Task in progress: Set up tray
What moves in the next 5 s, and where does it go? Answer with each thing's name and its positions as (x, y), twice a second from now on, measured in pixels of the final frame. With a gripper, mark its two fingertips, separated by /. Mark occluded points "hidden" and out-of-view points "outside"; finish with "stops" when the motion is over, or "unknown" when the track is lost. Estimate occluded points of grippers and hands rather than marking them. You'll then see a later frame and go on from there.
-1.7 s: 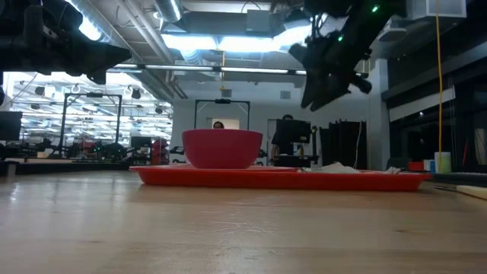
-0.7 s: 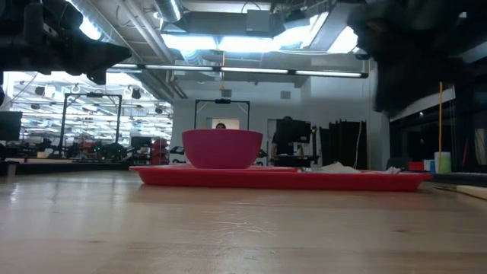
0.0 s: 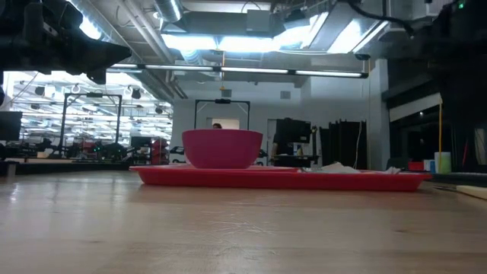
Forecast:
knife with cream handle: (467, 191) (467, 191) (467, 191) (467, 191) (465, 190) (462, 190) (453, 163) (421, 126) (372, 97) (350, 83) (343, 79)
robot's right gripper: (459, 127)/(478, 127) (469, 165)/outside (464, 186)/(485, 188) (466, 190)/outside (479, 199)/outside (485, 199)/outside (463, 168)/(471, 169) (413, 130)/(418, 131) (360, 94)/(363, 96) (340, 84)/(342, 87) (329, 73)/(332, 75)

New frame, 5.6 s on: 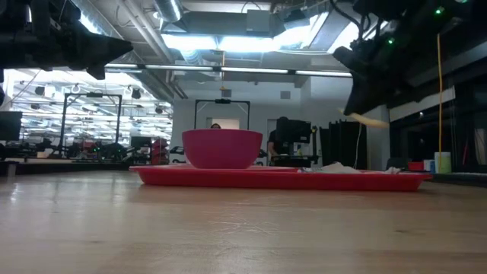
knife with cream handle: (359, 118) (363, 142) (366, 165) (364, 169) (362, 173) stops
robot's right gripper: (345, 115)/(349, 117) (359, 148)/(364, 149) (362, 168)/(367, 169) (359, 176)/(364, 176) (359, 175)/(364, 175) (357, 174)/(364, 174) (354, 173)/(365, 174) (347, 144)/(357, 146) (325, 97)/(325, 97) (312, 86)/(312, 87) (324, 66)/(324, 66)

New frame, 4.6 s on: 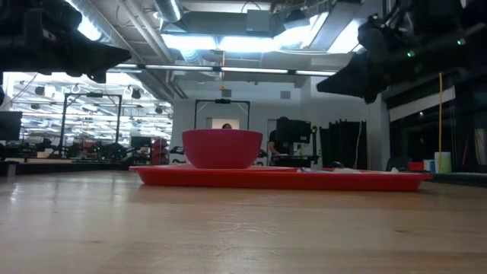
robot's left gripper: (129, 55)/(129, 55) (129, 57)/(129, 57) (130, 59)/(130, 59) (131, 64)/(131, 64) stops
robot's right gripper: (315, 88)/(315, 88) (329, 63)/(329, 63) (356, 59)/(355, 59) (364, 71)/(364, 71) (376, 84)/(376, 84) (377, 84)/(376, 85) (377, 84)/(375, 84) (376, 84)/(375, 85) (398, 60)/(396, 62) stops

